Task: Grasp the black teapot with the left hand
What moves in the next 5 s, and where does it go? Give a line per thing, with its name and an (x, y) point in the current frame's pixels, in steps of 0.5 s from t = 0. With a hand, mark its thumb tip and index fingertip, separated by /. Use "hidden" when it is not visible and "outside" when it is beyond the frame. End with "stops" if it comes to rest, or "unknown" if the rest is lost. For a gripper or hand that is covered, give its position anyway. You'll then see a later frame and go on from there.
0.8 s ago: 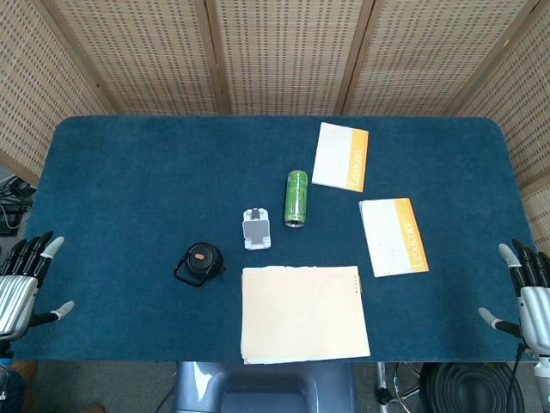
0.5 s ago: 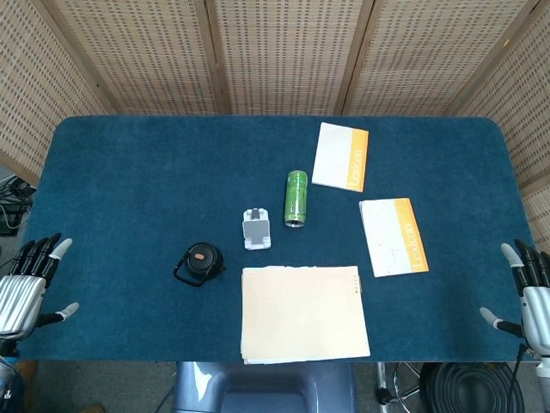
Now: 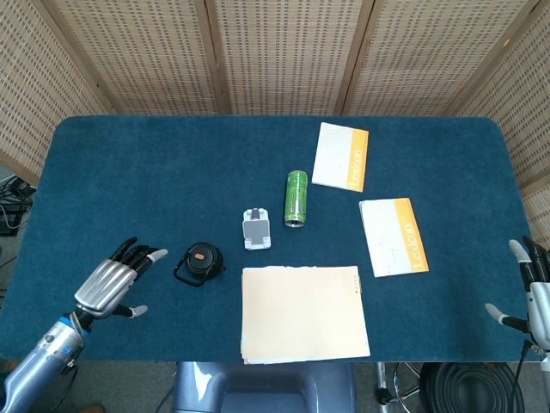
black teapot: (202, 262) (202, 262) (202, 262) (202, 262) (202, 262) (202, 263) (200, 265) (196, 272) (183, 280) (172, 285) (165, 281)
left robot hand: (145, 308)/(166, 251) (171, 311)/(192, 266) (177, 314)/(199, 273) (177, 317)/(200, 278) (179, 320)/(199, 280) (180, 321)/(199, 281) (180, 320)/(192, 285) (178, 308)/(168, 298) (182, 300)/(158, 290) (174, 282)/(151, 287) (167, 272)/(146, 282)

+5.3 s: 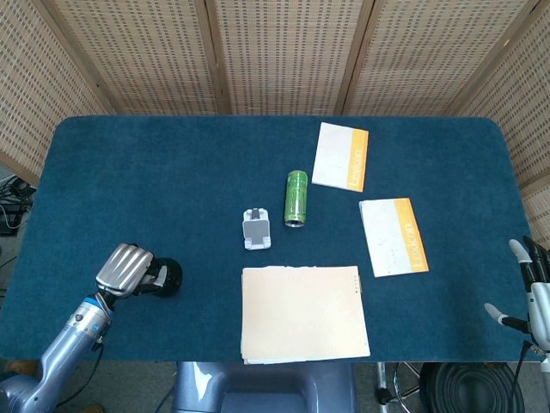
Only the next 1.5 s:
black teapot: (161, 276) (157, 287) (160, 274) (166, 259)
left robot hand: (164, 268)/(143, 278) (161, 263)/(144, 278) (168, 255)/(149, 269) (176, 242)/(156, 255)

